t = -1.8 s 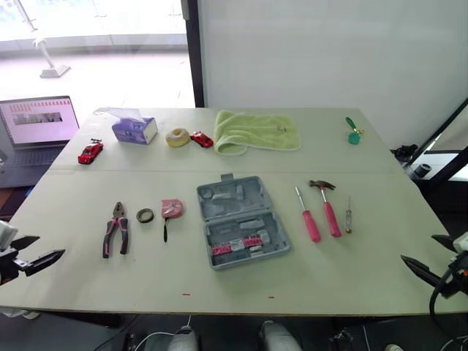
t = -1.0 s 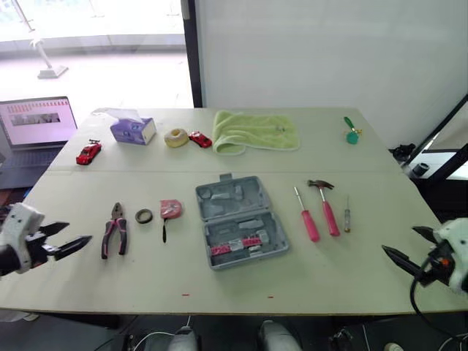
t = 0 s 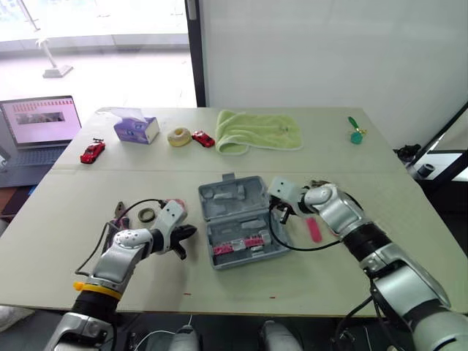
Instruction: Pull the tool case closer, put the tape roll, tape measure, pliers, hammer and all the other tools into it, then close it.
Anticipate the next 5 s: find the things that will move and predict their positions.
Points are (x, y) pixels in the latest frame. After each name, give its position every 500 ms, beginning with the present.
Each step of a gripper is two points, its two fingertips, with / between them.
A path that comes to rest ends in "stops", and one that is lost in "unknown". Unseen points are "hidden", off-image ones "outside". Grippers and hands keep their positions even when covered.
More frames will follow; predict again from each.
grey tool case: (241, 222) (240, 237) (234, 252) (226, 265) (223, 273) stops
left gripper: (193, 227)/(197, 230) (196, 235)/(201, 236) (192, 244)/(197, 245) (183, 256)/(187, 257) (179, 265)/(183, 268) (172, 266)/(176, 269) (133, 247)/(138, 250) (50, 245)/(71, 246) (50, 232)/(78, 239) (104, 211)/(119, 229) (140, 212)/(146, 235)
right gripper: (272, 204)/(270, 207) (270, 221)/(268, 224) (264, 235)/(262, 239) (256, 246)/(254, 250) (254, 252)/(252, 256) (263, 251)/(261, 254) (316, 234)/(313, 237) (388, 231)/(370, 244) (375, 222)/(353, 246) (301, 205)/(290, 236) (254, 196)/(248, 230)

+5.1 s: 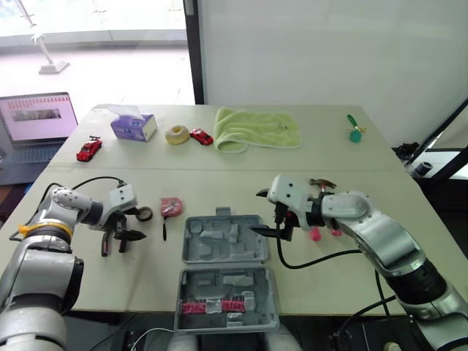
black tape roll: (145, 216) (147, 214) (155, 198) (179, 212) (195, 223) stops
left gripper: (141, 213)/(147, 236) (151, 211)/(152, 219) (158, 197)/(159, 203) (183, 211)/(181, 218) (199, 222)/(195, 230) (200, 224)/(197, 234) (201, 221)/(195, 236) (199, 209)/(195, 225) (200, 201)/(200, 211) (200, 212)/(200, 222) (204, 222)/(202, 233)

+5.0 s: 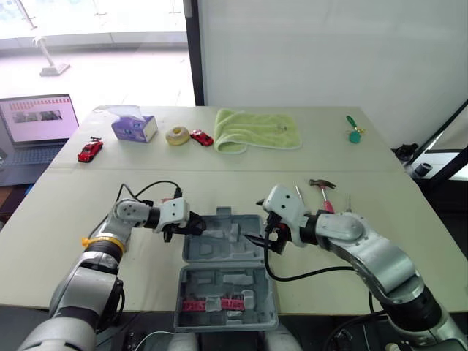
pink tape measure: (171, 209) (171, 209) (171, 209) (171, 209) (171, 209) (171, 209) (173, 208) (179, 206) (175, 214) (168, 230) (156, 261)
left gripper: (204, 222)/(202, 233) (200, 205)/(201, 218) (109, 237)/(123, 250) (44, 259)/(68, 272) (85, 243)/(110, 256) (118, 229)/(149, 236) (141, 221)/(170, 220) (164, 219)/(172, 216) (165, 229)/(171, 228) (160, 249)/(164, 249) (146, 284)/(150, 284)
right gripper: (255, 203)/(244, 235) (255, 203)/(243, 234) (350, 224)/(327, 245) (417, 238)/(386, 252) (373, 222)/(346, 241) (316, 210)/(297, 237) (272, 207)/(261, 241) (274, 208)/(262, 240) (279, 212)/(265, 243) (283, 215)/(269, 245) (285, 216)/(271, 247)

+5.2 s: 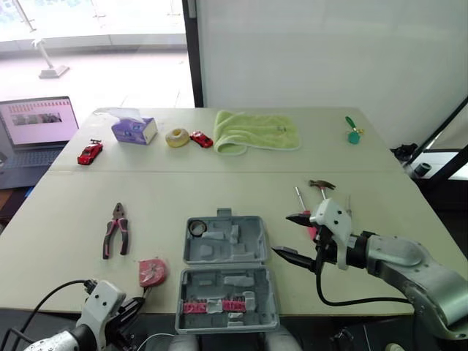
pink tape measure: (151, 273) (151, 273) (151, 273) (151, 273) (151, 273) (151, 273) (152, 272) (162, 268) (198, 259) (225, 253) (227, 252)
left gripper: (140, 298)/(146, 298) (126, 289)/(144, 317) (134, 254)/(129, 292) (155, 251)/(148, 285) (157, 255)/(153, 289) (153, 256)/(151, 289) (148, 259)/(149, 290) (158, 255)/(159, 284) (195, 244)/(194, 277) (224, 236)/(220, 271) (226, 234)/(222, 271)
right gripper: (285, 217)/(271, 248) (285, 216)/(271, 246) (287, 214)/(273, 243) (294, 216)/(278, 244) (297, 218)/(280, 245) (297, 218)/(280, 245) (297, 219)/(280, 246) (289, 223)/(274, 247) (259, 241)/(255, 253) (236, 254)/(241, 257) (234, 253)/(239, 256)

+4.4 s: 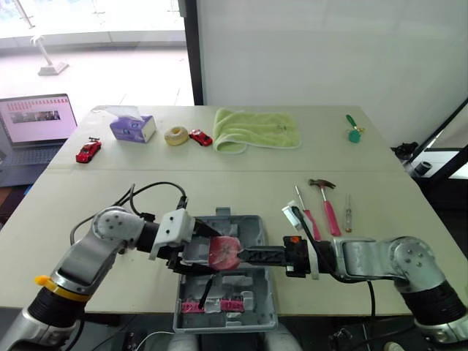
pink tape measure: (224, 253) (227, 252) (229, 252) (273, 268) (297, 285) (301, 285) (304, 285) (305, 285) (305, 285) (305, 285) (286, 263)
left gripper: (223, 236)/(219, 271) (226, 235)/(222, 271) (228, 233)/(224, 271) (217, 240)/(215, 283) (204, 246)/(202, 290) (202, 247)/(200, 290) (198, 248)/(196, 291) (186, 249)/(185, 294) (184, 259)/(181, 305) (180, 263)/(177, 309) (181, 251)/(181, 294)
right gripper: (237, 254)/(241, 257) (235, 253)/(239, 256) (233, 252)/(237, 254) (277, 266)/(280, 269) (299, 283)/(302, 285) (306, 278)/(304, 284) (320, 268)/(305, 282) (309, 259)/(309, 300) (304, 265)/(308, 303) (298, 267)/(301, 303) (281, 249)/(282, 279)

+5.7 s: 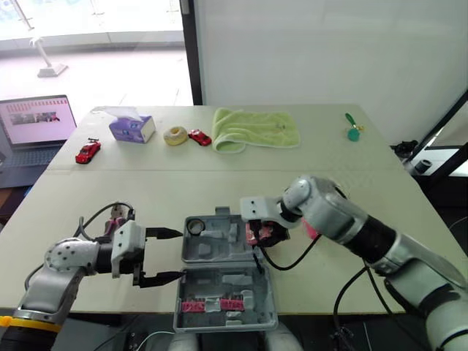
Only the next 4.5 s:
pink tape measure: (260, 233) (256, 230) (252, 227) (249, 225) stops
left gripper: (184, 235)/(186, 273) (185, 236)/(188, 275) (186, 237)/(190, 276) (187, 237)/(191, 277) (189, 236)/(193, 276) (191, 236)/(194, 275) (188, 235)/(192, 275) (184, 235)/(188, 274) (128, 243)/(138, 275) (71, 250)/(88, 275)
right gripper: (256, 223)/(254, 246) (252, 220)/(249, 242) (248, 217)/(244, 238) (247, 215)/(243, 235) (250, 217)/(247, 231) (253, 218)/(251, 227) (254, 220)/(252, 228) (254, 222)/(252, 230) (332, 242)/(318, 255) (409, 263)/(384, 281)

